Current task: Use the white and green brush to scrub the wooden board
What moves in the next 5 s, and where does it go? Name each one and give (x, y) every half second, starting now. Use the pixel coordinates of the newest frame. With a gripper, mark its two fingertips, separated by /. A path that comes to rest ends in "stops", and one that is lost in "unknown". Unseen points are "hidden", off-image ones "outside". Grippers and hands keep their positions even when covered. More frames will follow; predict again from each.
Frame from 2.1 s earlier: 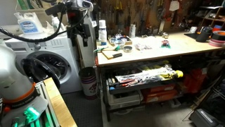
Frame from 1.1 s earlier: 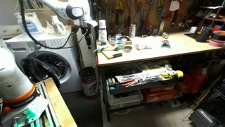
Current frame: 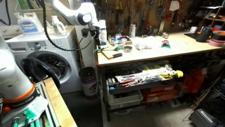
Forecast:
white and green brush: (108, 49) (108, 49) (108, 49) (107, 49) (105, 49) (103, 49) (101, 50) (100, 51) (98, 50) (96, 49) (94, 49)
gripper: (100, 49)/(98, 45) (102, 50)/(101, 47) (104, 50)/(103, 48) (104, 49)/(104, 48) (103, 49)/(103, 48) (96, 49)/(96, 48) (93, 51)/(92, 50) (97, 51)/(96, 50) (95, 51)/(94, 50) (90, 49)/(89, 48) (93, 49)/(92, 48)

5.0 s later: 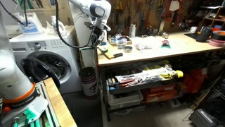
white and green brush: (94, 49) (98, 50) (99, 50) (99, 49) (95, 46) (97, 47) (99, 48) (100, 49) (96, 47) (96, 47) (101, 49)
gripper: (93, 49)/(92, 48) (97, 51)/(96, 50) (97, 50)/(96, 49) (98, 49)/(97, 48) (94, 47)/(93, 46) (92, 48)/(91, 47) (98, 49)/(97, 49) (100, 49)/(99, 49) (96, 47)/(95, 47) (95, 47)/(93, 47) (102, 48)/(100, 49)

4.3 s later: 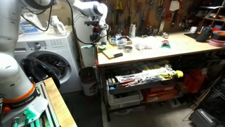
white and green brush: (94, 47) (100, 49) (102, 50) (102, 50) (100, 48) (102, 49) (105, 50) (104, 51) (100, 49) (98, 48) (102, 46)
gripper: (94, 47)/(92, 47) (100, 48)/(98, 48) (104, 50)/(102, 50) (103, 49)/(100, 50) (100, 47)/(97, 48) (102, 48)/(100, 48) (106, 50)/(104, 51) (105, 51)/(102, 51) (100, 49)/(98, 50) (98, 48)/(96, 47) (100, 45)/(98, 45)

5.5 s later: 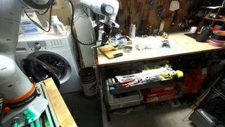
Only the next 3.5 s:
white and green brush: (105, 46) (107, 48) (109, 50) (110, 52) (109, 54) (107, 55) stops
gripper: (103, 46)/(103, 46) (106, 49)/(106, 48) (106, 50)/(107, 49) (107, 48)/(110, 44) (108, 45)/(110, 41) (108, 43)/(107, 39) (107, 39)/(102, 37) (103, 38)/(98, 36)

